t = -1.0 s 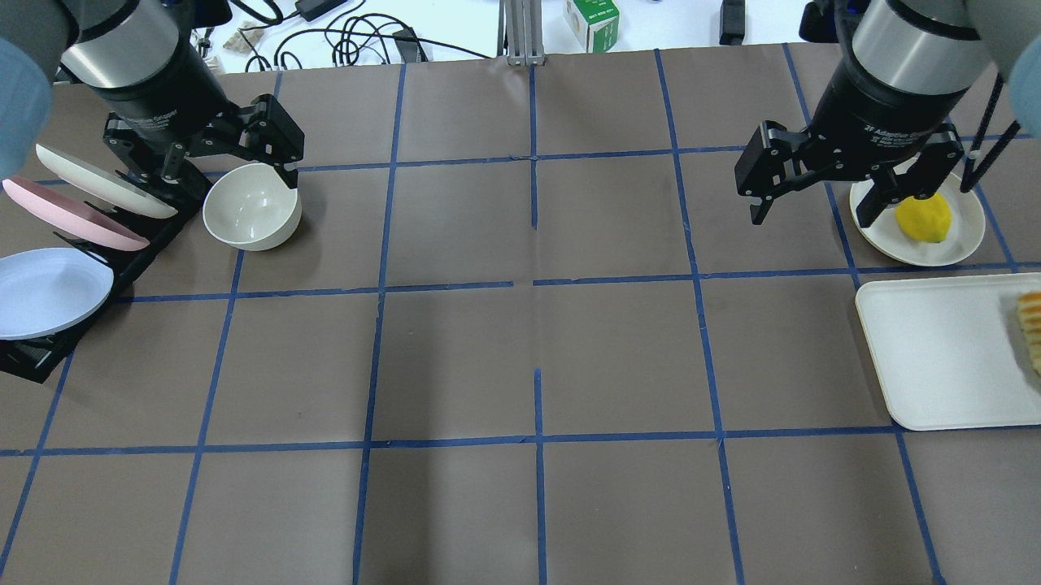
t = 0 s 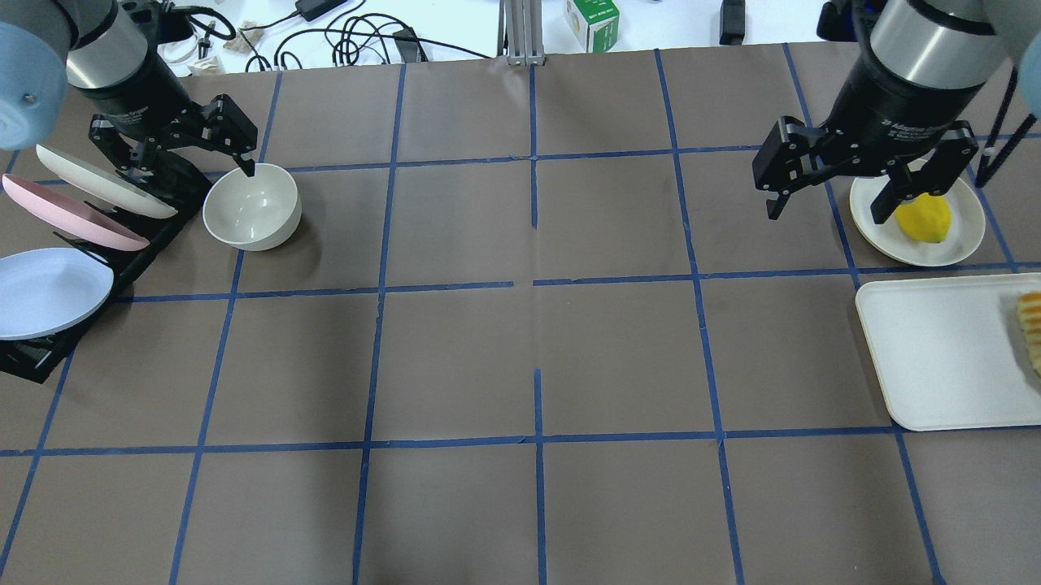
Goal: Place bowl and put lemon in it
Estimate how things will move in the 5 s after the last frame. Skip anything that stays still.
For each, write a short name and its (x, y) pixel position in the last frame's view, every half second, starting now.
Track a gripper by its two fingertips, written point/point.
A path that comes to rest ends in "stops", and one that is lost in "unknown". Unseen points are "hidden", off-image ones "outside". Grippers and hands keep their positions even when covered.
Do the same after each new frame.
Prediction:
white bowl: (252, 206) (252, 206) (252, 206) (252, 206) (252, 206) (262, 209) (337, 215) (429, 223) (505, 246) (531, 256) (530, 258)
yellow lemon: (922, 215) (922, 215) (922, 215) (922, 215) (922, 215) (922, 215) (929, 212) (937, 209) (916, 188) (838, 164) (717, 166)
robot's left gripper: (179, 183)/(250, 172) (176, 188)/(234, 185) (200, 203)/(252, 204) (202, 216)/(246, 217) (223, 219)/(240, 219) (231, 215)/(231, 215) (263, 208)/(263, 208) (383, 226)/(383, 226) (471, 248)/(471, 248) (489, 262)/(489, 262) (445, 230)/(484, 227)
robot's right gripper: (776, 213)/(873, 217) (898, 190)/(988, 196) (964, 186)/outside (956, 203)/(1022, 195) (929, 215)/(989, 208) (908, 214)/(965, 212) (906, 220)/(955, 218) (923, 215)/(962, 213) (903, 191)/(947, 190) (818, 167)/(867, 170) (692, 172)/(740, 174)

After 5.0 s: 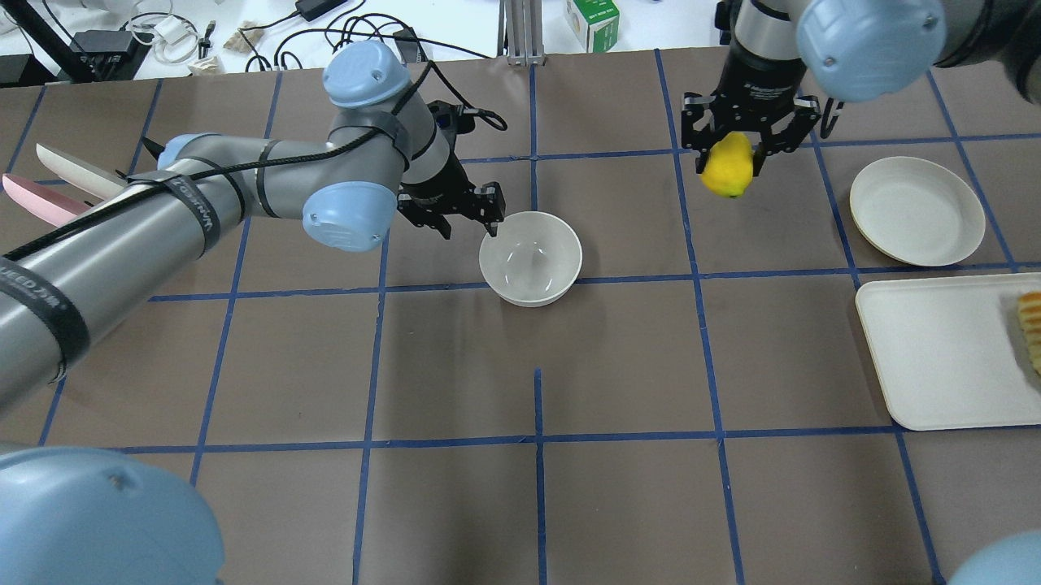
yellow lemon: (727, 164) (629, 183) (562, 205) (534, 248) (532, 264) (533, 272) stops
robot's left gripper: (457, 236)/(488, 234) (335, 200)/(396, 196) (242, 192)/(316, 194) (235, 193)/(312, 193) (241, 207)/(317, 207) (238, 201)/(315, 200) (235, 198)/(313, 197) stops
robot's right gripper: (703, 171)/(751, 173) (608, 186)/(654, 190) (541, 205)/(584, 211) (516, 249)/(556, 253) (515, 268)/(554, 273) (516, 276)/(554, 280) (509, 263)/(564, 269) (559, 215)/(624, 224) (677, 199)/(759, 209) (730, 218)/(822, 229) (732, 236)/(823, 247)

